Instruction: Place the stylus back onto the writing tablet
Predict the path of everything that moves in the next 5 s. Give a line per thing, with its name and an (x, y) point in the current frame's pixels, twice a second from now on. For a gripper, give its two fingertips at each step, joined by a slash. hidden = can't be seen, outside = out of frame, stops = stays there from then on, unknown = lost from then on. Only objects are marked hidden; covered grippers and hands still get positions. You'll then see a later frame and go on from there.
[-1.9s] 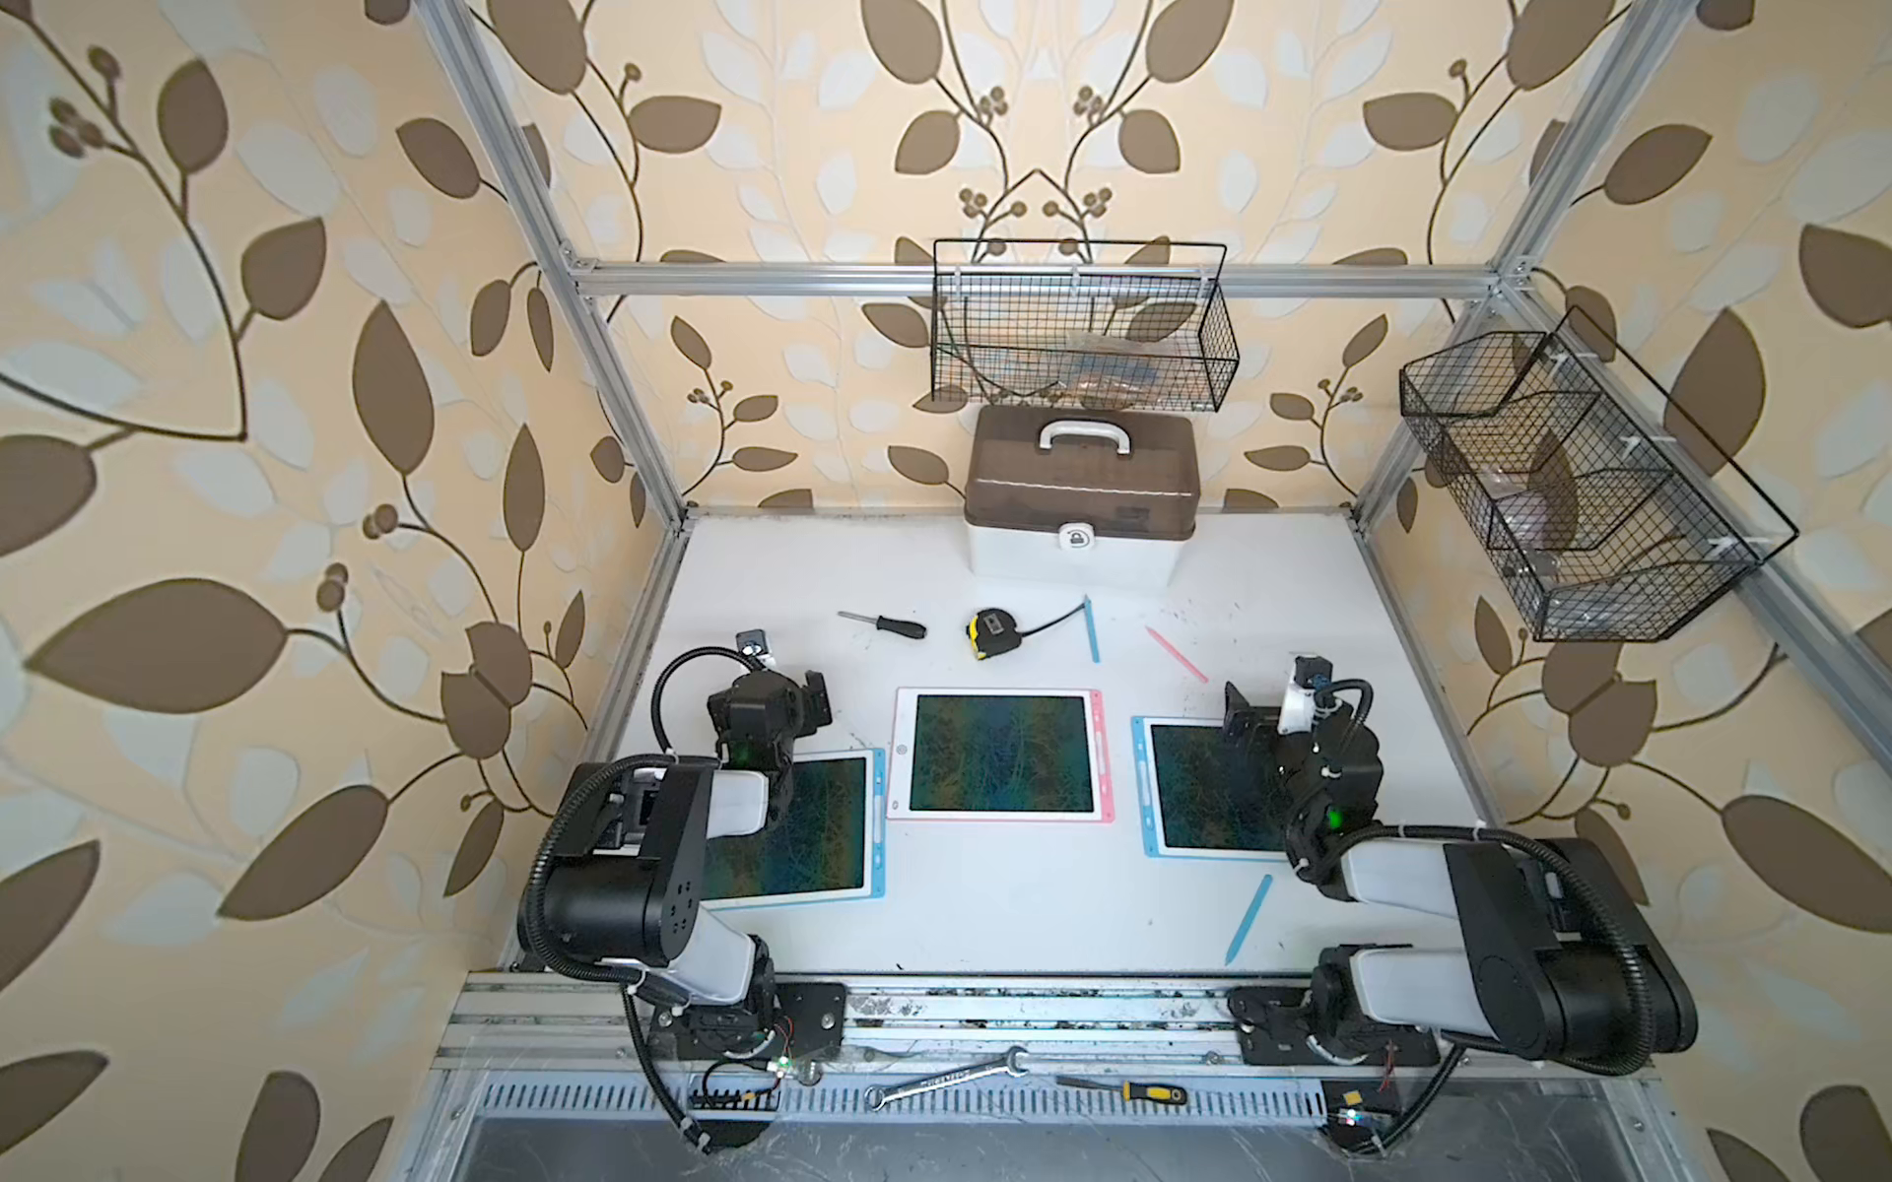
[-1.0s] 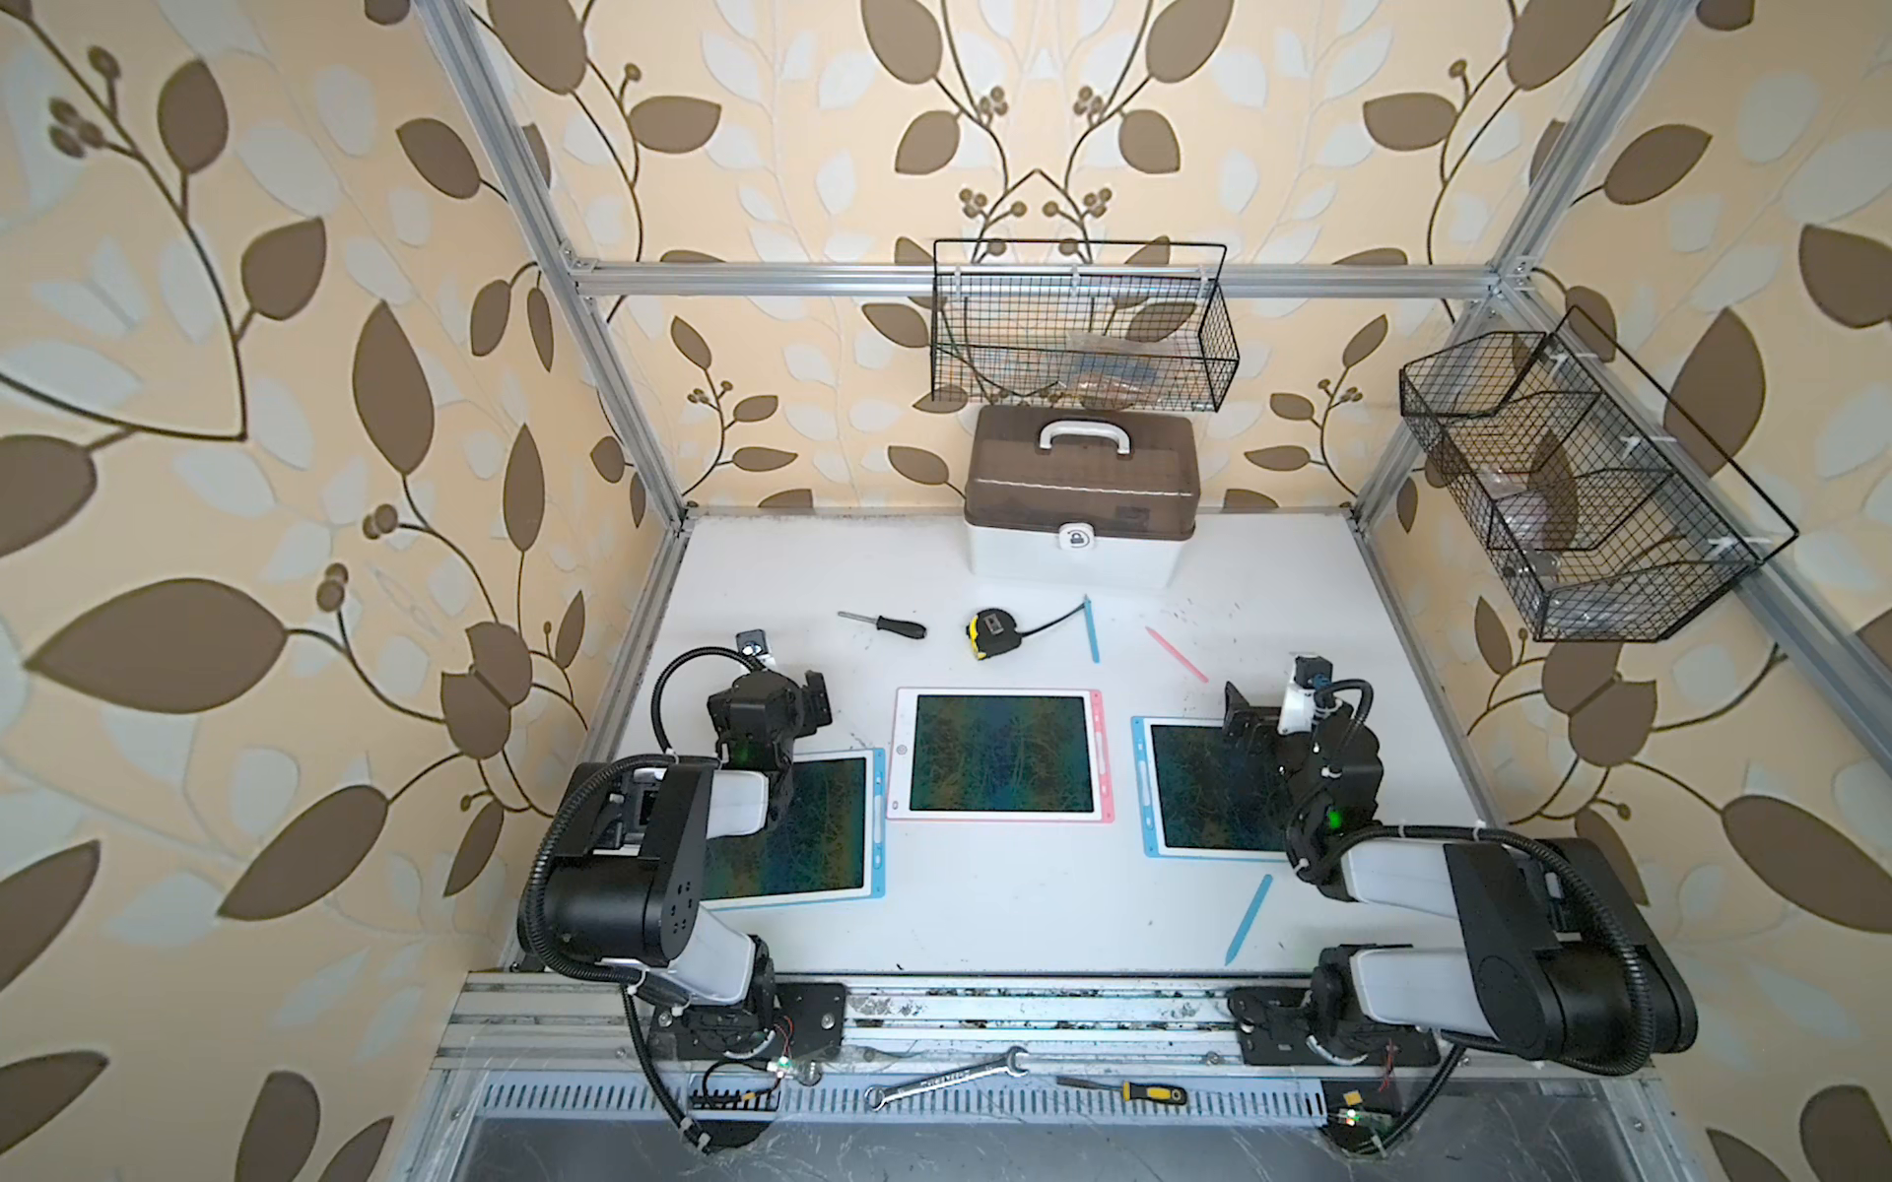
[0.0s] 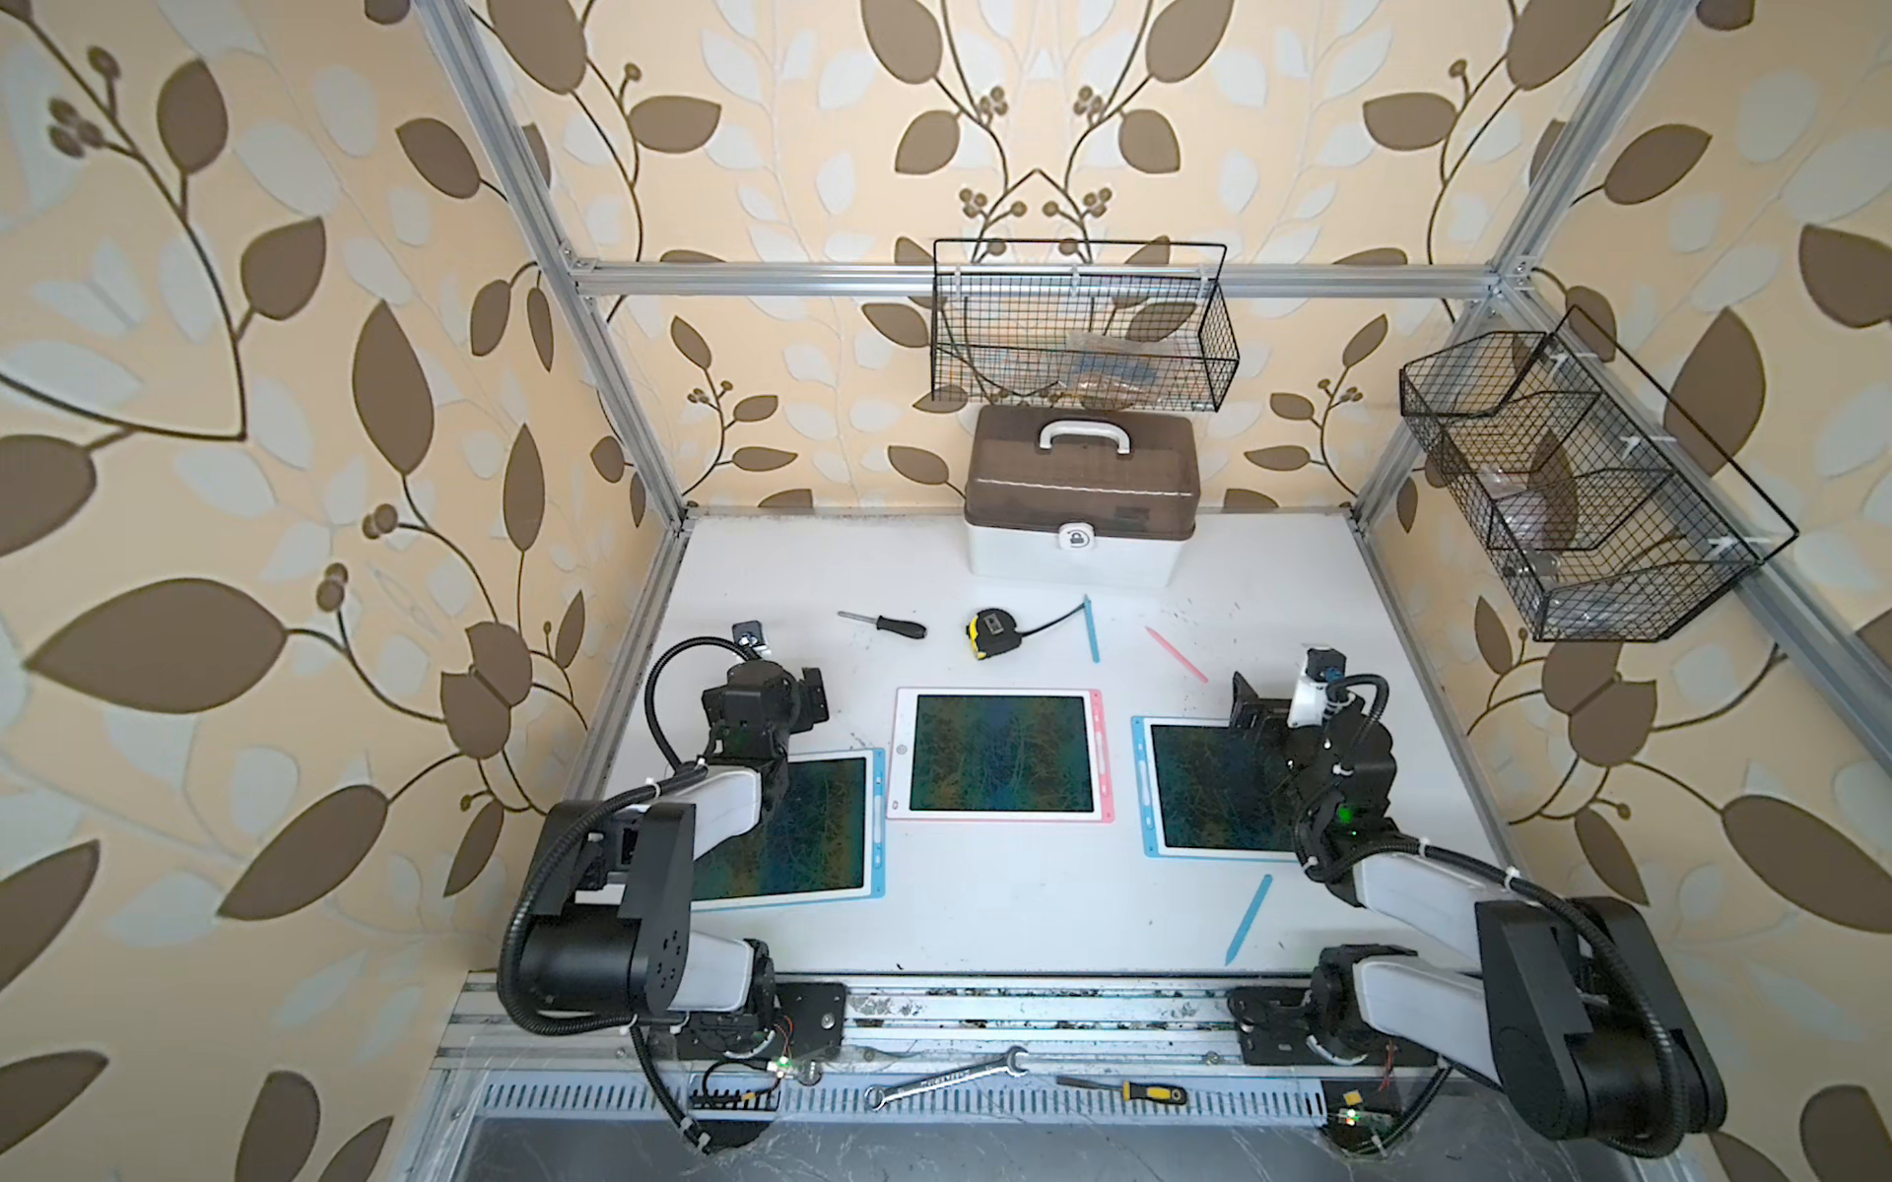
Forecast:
robot's left gripper: (733, 688)/(804, 674) (741, 672)/(811, 648) (800, 697)/(868, 667) (858, 714)/(928, 688) (906, 716)/(976, 698) (951, 724)/(1019, 716) (1098, 816)/(1154, 835) (1198, 876)/(1240, 889) (1232, 881)/(1273, 894) (1231, 894)/(1270, 910) (1217, 905)/(1242, 919)
robot's right gripper: (1237, 676)/(1312, 677) (1249, 648)/(1326, 662) (1209, 677)/(1280, 702) (1157, 636)/(1227, 649) (1142, 636)/(1205, 649) (1163, 654)/(1222, 675) (1262, 643)/(1321, 680) (1305, 644)/(1357, 688) stops

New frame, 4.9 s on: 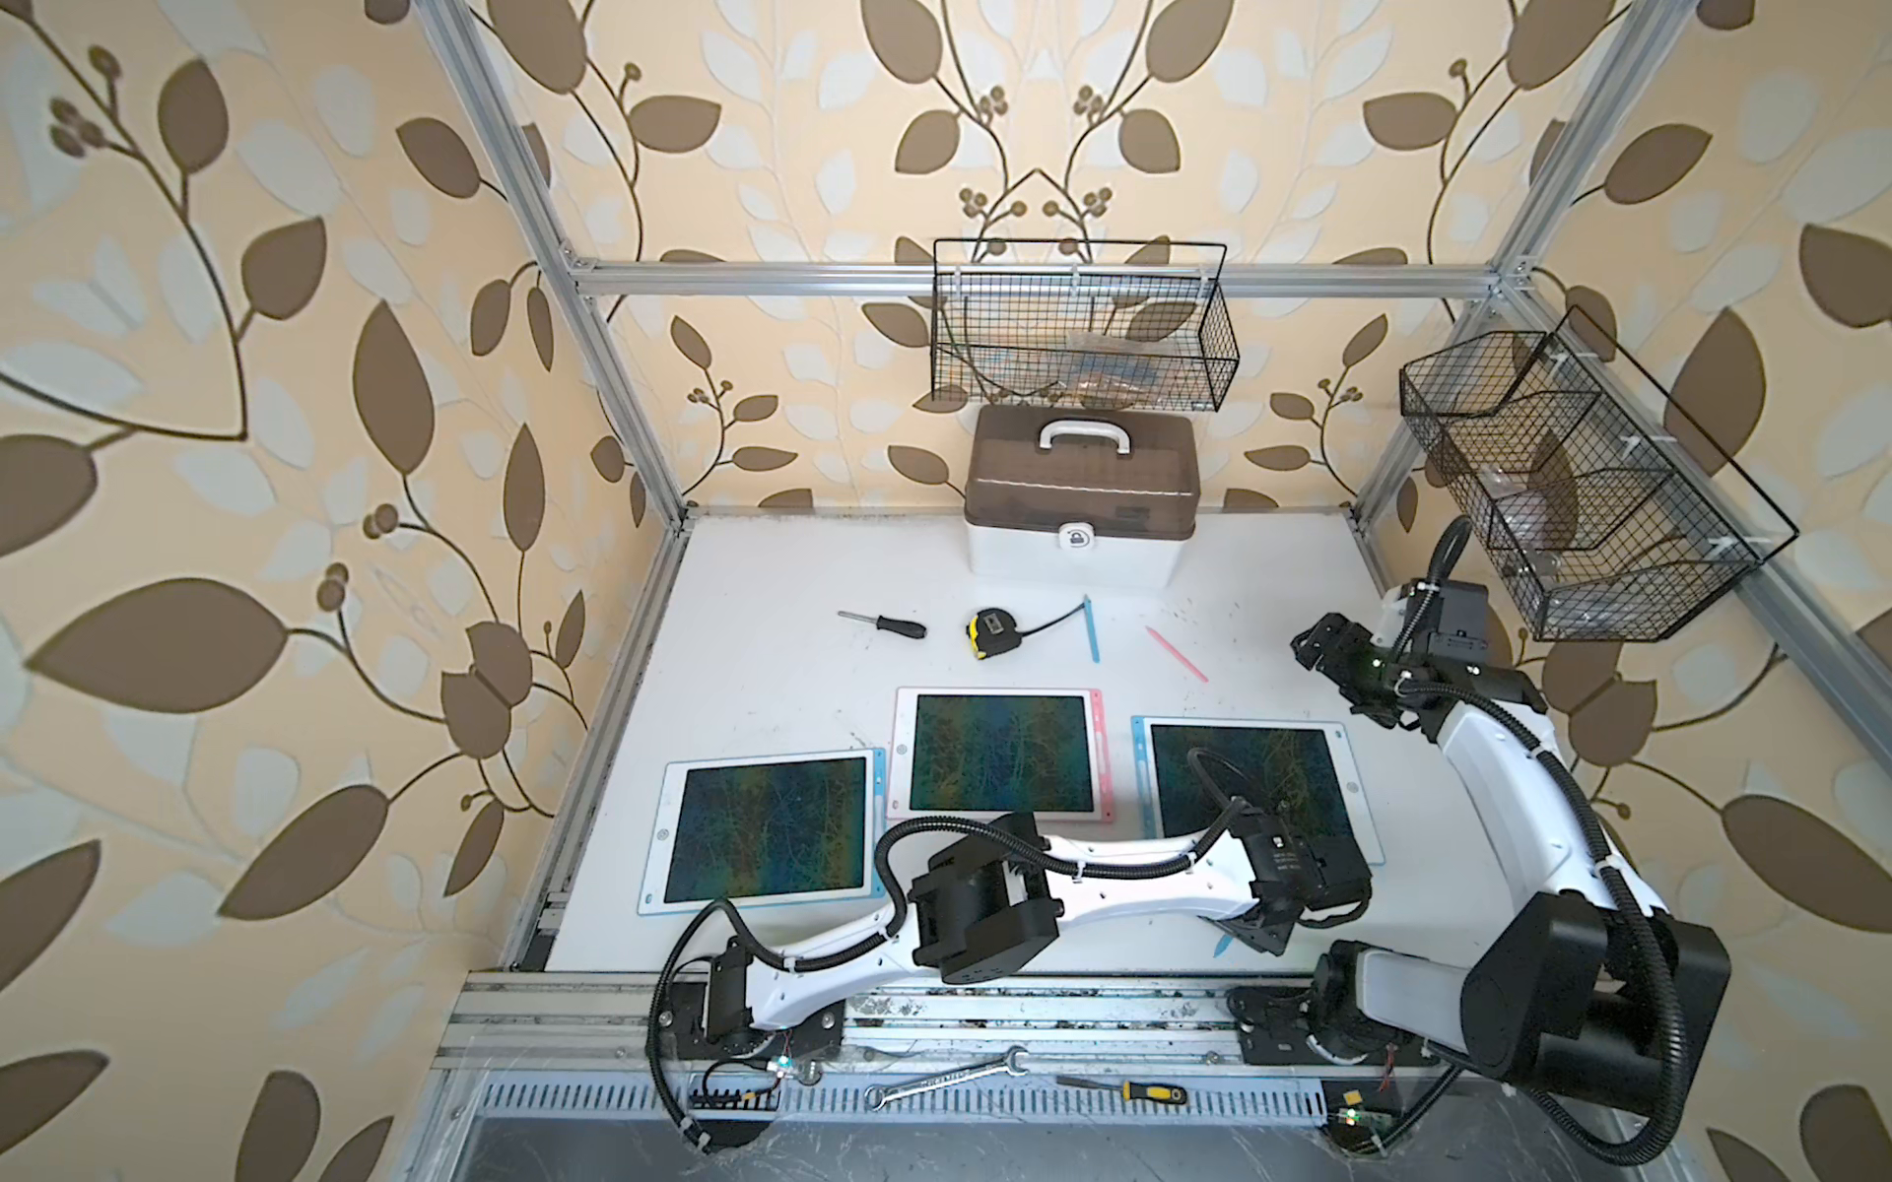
blue stylus: (1242, 916) hidden hidden hidden hidden (1083, 885) stops
robot's left gripper: (1219, 904)/(1247, 919) (1213, 905)/(1224, 912) (1174, 909)/(1180, 913) (1111, 913)/(1117, 915) (1080, 889)/(1091, 891) (1073, 887)/(1101, 888) (1066, 856)/(1093, 858) (1069, 870)/(1087, 872) stops
robot's right gripper: (1296, 641)/(1347, 681) (1299, 644)/(1347, 682) (1289, 652)/(1334, 686) (1241, 687)/(1290, 712) (1202, 710)/(1253, 726) (1207, 697)/(1263, 711) (1216, 700)/(1272, 709) (1201, 696)/(1256, 700) (1197, 693)/(1250, 698) (1200, 714)/(1253, 720) (1199, 716)/(1251, 722)

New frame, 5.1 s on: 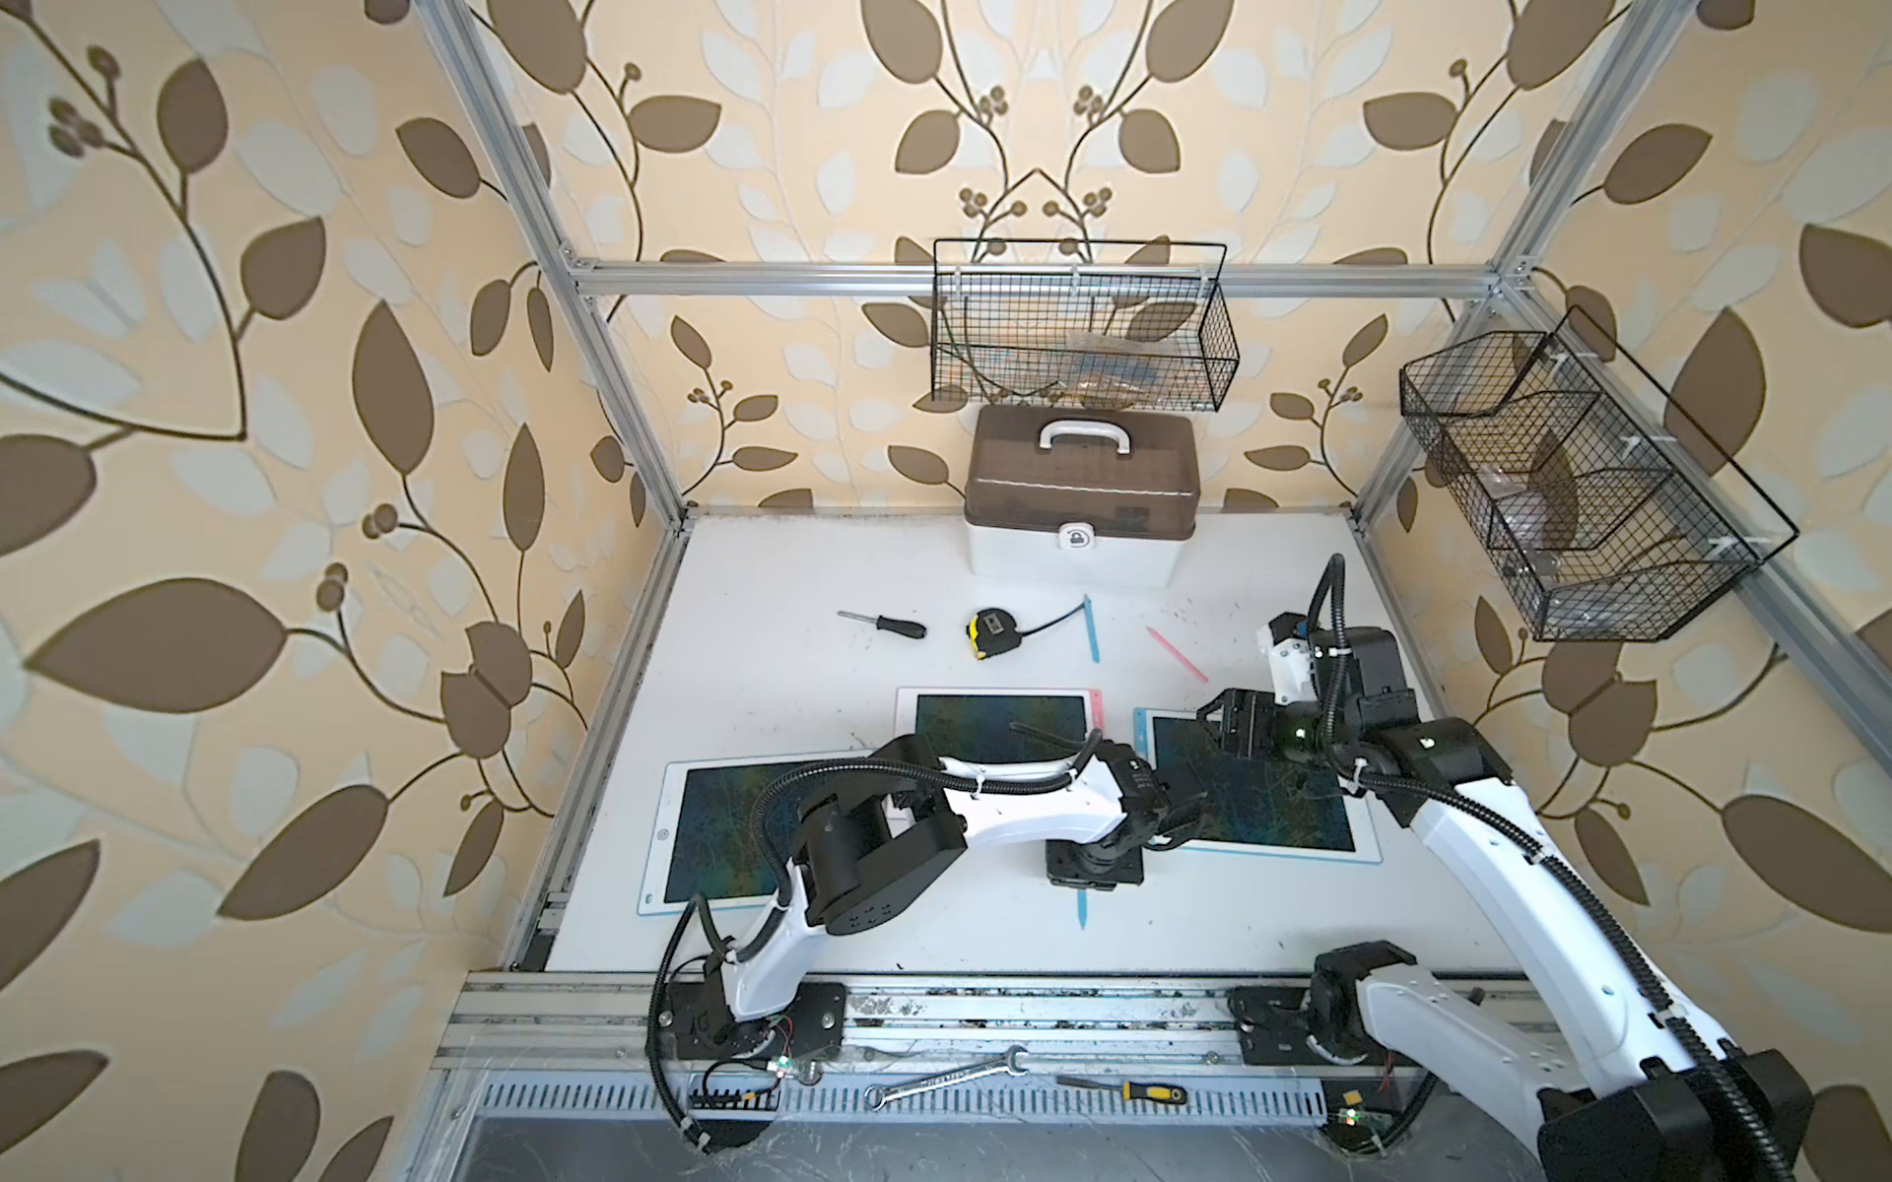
blue stylus: (1082, 884) (1082, 884) (1081, 883) (1080, 882) (1079, 881) (1079, 875) (1109, 851) (1138, 804) (1147, 785) stops
robot's left gripper: (1079, 876)/(1084, 877) (1077, 875)/(1081, 875) (1075, 874)/(1078, 874) (1075, 873)/(1078, 874) (1076, 872)/(1080, 872) (1078, 866)/(1082, 866) (1106, 842)/(1110, 842) (1132, 798)/(1136, 798) (1150, 773)/(1155, 773) stops

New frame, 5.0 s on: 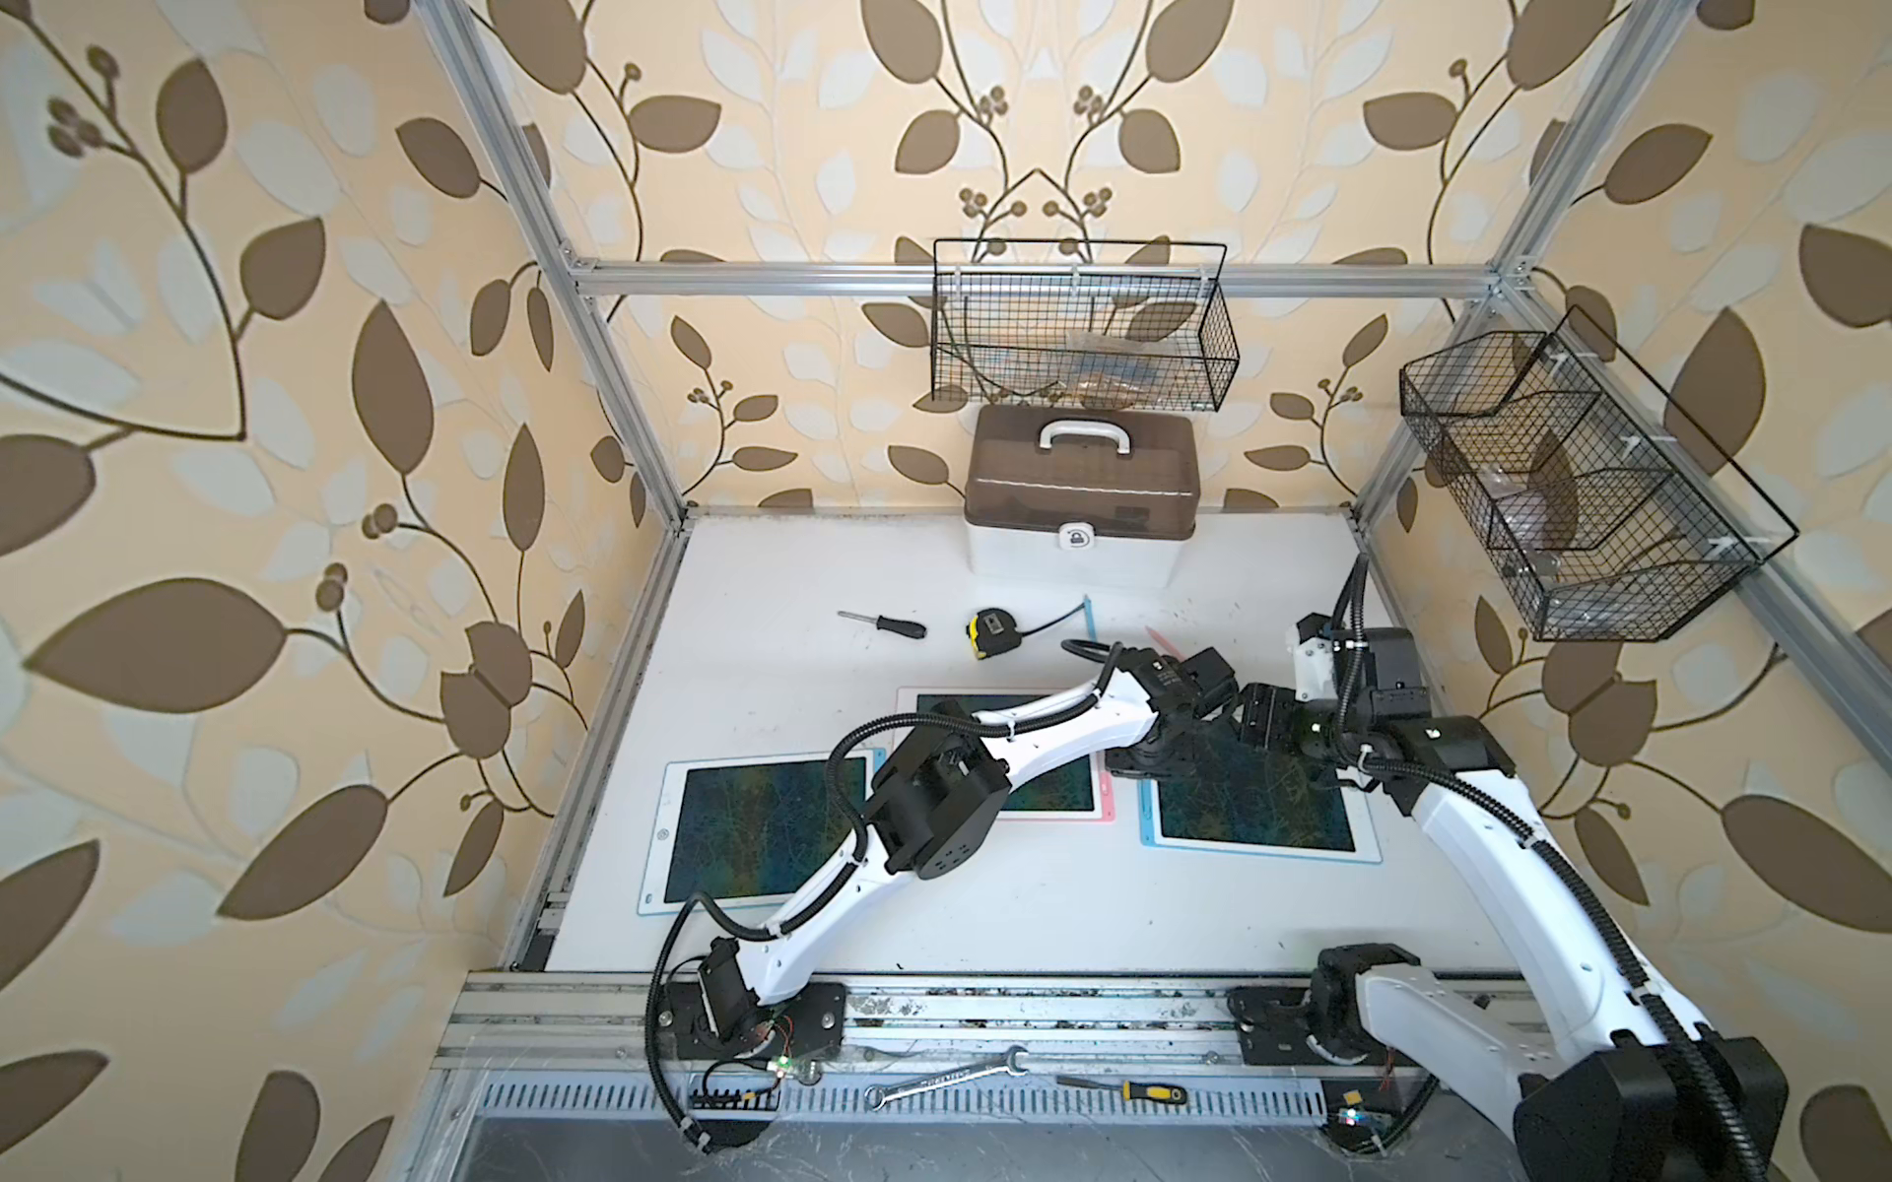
robot's left gripper: (1146, 770)/(1153, 771) (1142, 771)/(1157, 772) (1141, 771)/(1158, 772) (1142, 771)/(1159, 772) (1142, 772)/(1159, 772) (1143, 772)/(1159, 773) (1136, 775)/(1164, 777) (1094, 760)/(1120, 759) (1048, 769)/(1070, 769) (1000, 753)/(1020, 753) (1004, 725)/(1023, 724)
robot's right gripper: (1224, 711)/(1277, 722) (1224, 712)/(1277, 723) (1223, 712)/(1277, 723) (1224, 712)/(1277, 723) (1224, 712)/(1277, 723) (1224, 712)/(1277, 723) (1222, 713)/(1275, 724) (1207, 730)/(1260, 736) (1153, 724)/(1196, 725) (1126, 716)/(1155, 717) (1127, 709)/(1149, 710)

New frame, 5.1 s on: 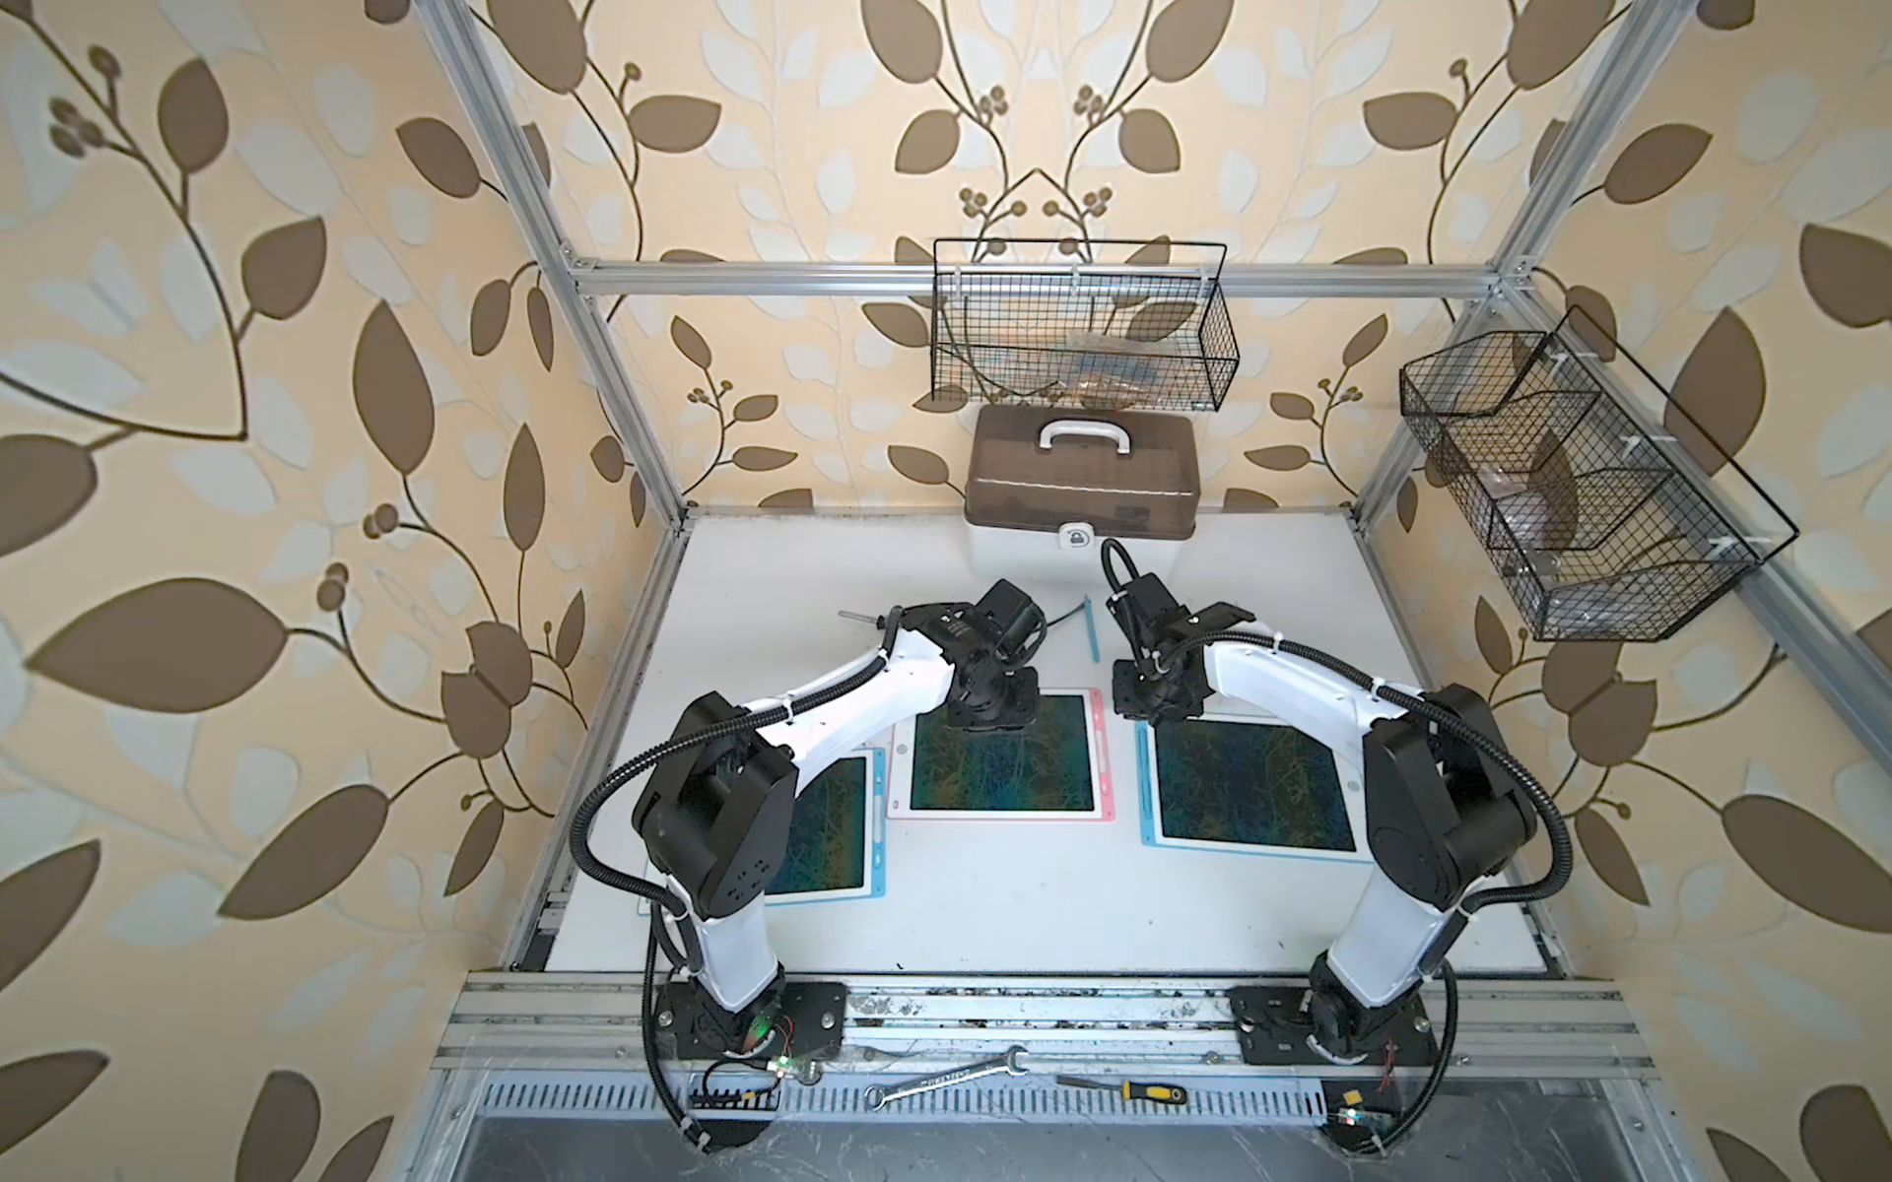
robot's right gripper: (1129, 707)/(1150, 708) (1134, 714)/(1148, 715) (1136, 722)/(1144, 722) (1138, 731)/(1145, 731) (1137, 734)/(1143, 734) (1141, 740)/(1146, 741) (1137, 742)/(1150, 742) (1140, 735)/(1149, 735) (1147, 754)/(1148, 754) stops

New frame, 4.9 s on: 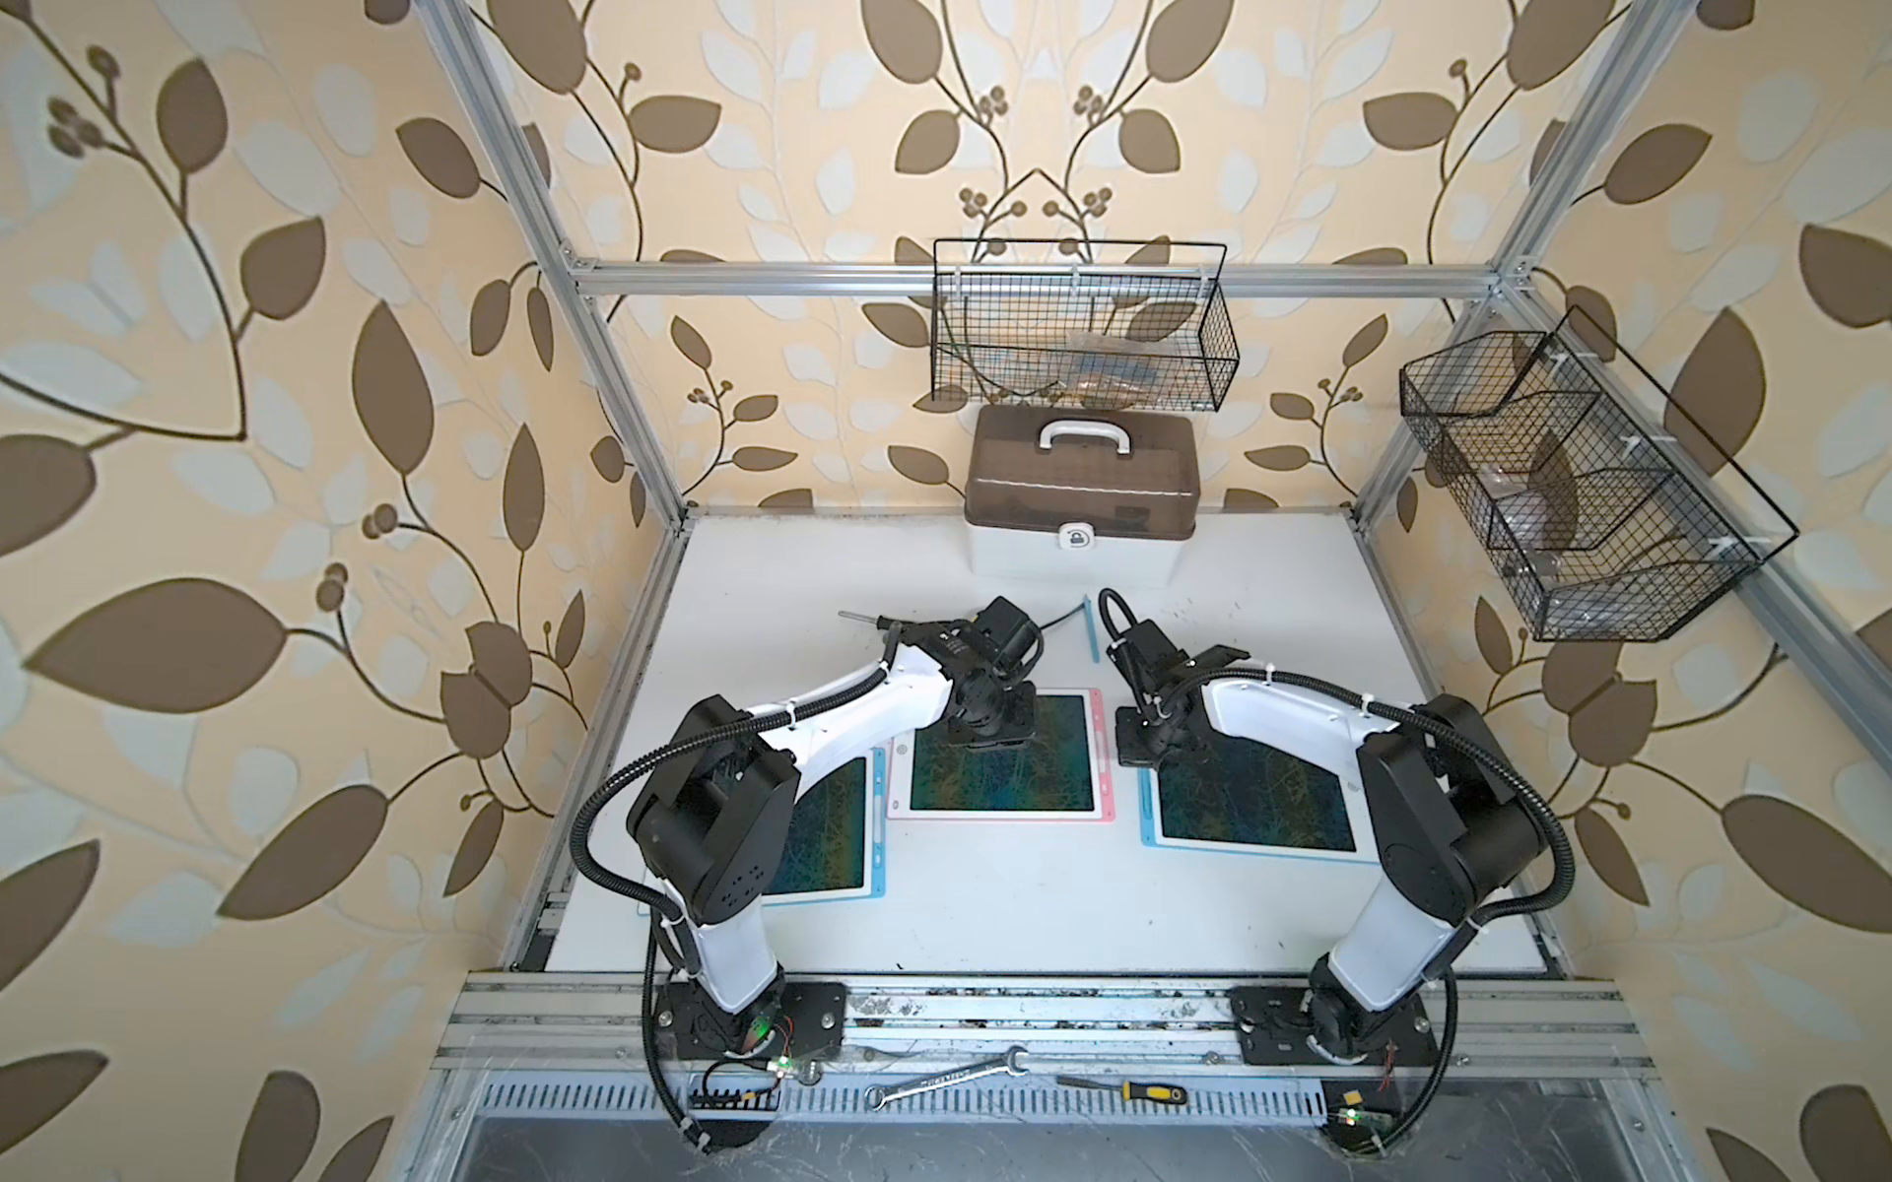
robot's right gripper: (1142, 757)/(1143, 757) (1143, 761)/(1144, 761) (1143, 760)/(1144, 760) (1144, 765)/(1145, 765) (1144, 768)/(1145, 768) (1143, 771)/(1146, 771) (1144, 774)/(1145, 774) (1144, 779)/(1151, 779) (1133, 715)/(1164, 719) (1168, 658)/(1211, 662) (1146, 635)/(1191, 640)

